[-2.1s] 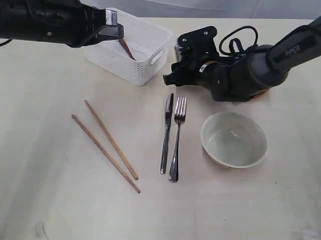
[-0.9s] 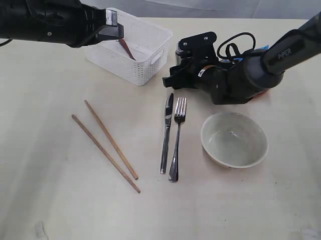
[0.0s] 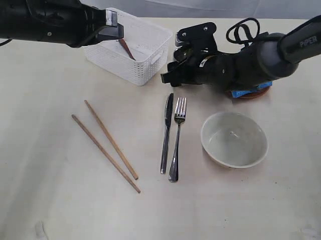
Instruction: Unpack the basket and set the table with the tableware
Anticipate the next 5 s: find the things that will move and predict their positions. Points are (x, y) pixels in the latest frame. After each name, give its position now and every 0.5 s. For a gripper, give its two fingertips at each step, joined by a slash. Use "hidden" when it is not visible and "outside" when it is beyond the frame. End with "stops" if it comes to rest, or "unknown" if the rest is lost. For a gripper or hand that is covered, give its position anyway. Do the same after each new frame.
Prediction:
white plastic basket: (125, 47) (125, 47) (125, 47) (122, 53) (116, 63) stops
red-brown wooden spoon: (131, 55) (131, 55) (131, 55) (128, 60) (123, 69) (120, 71) (120, 71) (120, 71) (120, 71) (118, 73) (112, 75)
robot's left gripper: (123, 32)/(124, 32) (123, 32)/(123, 32) (68, 7)/(68, 7) (56, 17)/(57, 17) (60, 19)/(61, 19) stops
robot's right gripper: (171, 73)/(199, 65) (174, 48)/(205, 38) (141, 7)/(170, 6) (116, 35)/(139, 28) (94, 78)/(108, 73) (104, 56)/(127, 50) (107, 69)/(126, 66) (108, 71)/(122, 69) (96, 70)/(116, 64) (104, 81)/(124, 80) (108, 83)/(115, 82)

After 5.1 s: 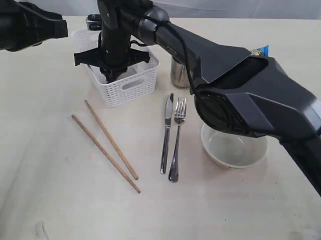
red-brown wooden spoon: (111, 76) (111, 47) (108, 8) (204, 23) (219, 61) (233, 100) (236, 117) (233, 121) (229, 125) stops
robot's left gripper: (61, 20)/(61, 20) (61, 20)/(61, 20) (61, 20)/(61, 20) (58, 20)/(58, 20) (56, 16)/(56, 16) (61, 18)/(61, 18) (61, 17)/(61, 17) (61, 17)/(61, 17) outside (78, 3)/(78, 3) outside
robot's right gripper: (108, 79)/(113, 79) (107, 51)/(110, 51) (104, 5)/(108, 4) (201, 22)/(206, 21) (238, 108)/(242, 108) (244, 117)/(248, 118) (235, 120)/(239, 121) (217, 105)/(240, 106) (204, 7)/(213, 6) outside outside

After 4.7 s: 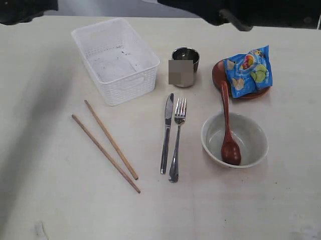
white plastic basket: (116, 62) (116, 62) (116, 62) (116, 62) (116, 62) (116, 61) (112, 48) (83, 34) (73, 35) (75, 37) (75, 37)
robot's left gripper: (45, 11)/(45, 11) outside outside (7, 45)/(7, 45) (107, 52)/(118, 64) (108, 63)/(115, 82) (115, 80)/(117, 84) (110, 43)/(110, 43) (94, 45)/(113, 46) outside outside
robot's right gripper: outside outside (163, 12)/(163, 12) (160, 17)/(160, 17) (155, 22)/(155, 22) (154, 44)/(154, 44) (154, 44)/(154, 44) (154, 44)/(154, 44) (153, 45)/(153, 45) (130, 69)/(148, 65) (191, 69)/(209, 61)

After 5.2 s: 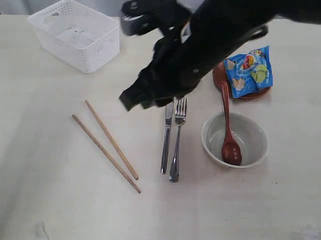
wooden chopstick: (111, 140) (111, 140) (111, 140) (112, 140) (117, 137) (144, 121) (216, 127) (261, 133) (254, 137) (249, 140) (247, 137)
robot's right gripper: (141, 104)/(157, 95) (100, 142)/(116, 131) (102, 143)/(117, 133) (106, 139)/(119, 131) (113, 140)/(115, 138) (134, 112)/(137, 109) (245, 97)/(249, 96) (246, 126)/(250, 125) (245, 126)/(249, 126) (245, 132)/(249, 132) (244, 131)/(248, 131)

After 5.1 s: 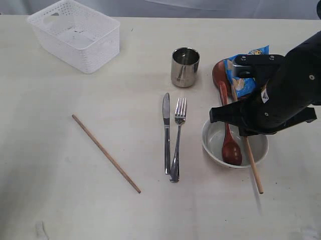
wooden chopstick: (106, 154) (106, 154) (106, 154) (106, 154) (107, 153) (108, 152) (104, 143) (99, 134) (95, 127) (100, 128) (106, 128)
robot's right gripper: (244, 131)/(248, 131) (235, 131)/(255, 131) (210, 94)/(232, 89) (77, 134)/(96, 123) (85, 152)/(99, 140) (98, 150)/(100, 148) (91, 151)/(91, 148) (102, 135)/(105, 134) (97, 112)/(100, 113) (100, 130)/(102, 133) (115, 122)/(117, 123)

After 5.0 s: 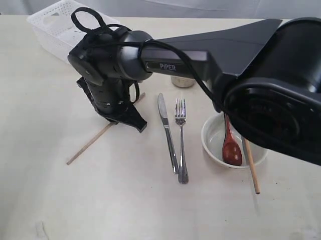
wooden chopstick: (106, 128) (100, 122) (94, 116) (90, 112) (94, 118) (98, 124) (101, 130) (100, 132) stops
robot's right gripper: (116, 122)/(118, 123) (110, 114)/(112, 115) (110, 112)/(112, 112) (91, 101)/(93, 102) (92, 103)/(94, 104) (102, 112)/(104, 114) (111, 129)/(112, 131) (109, 108)/(137, 126) (65, 124)/(96, 96) (66, 126)/(94, 97) (98, 134)/(100, 97)

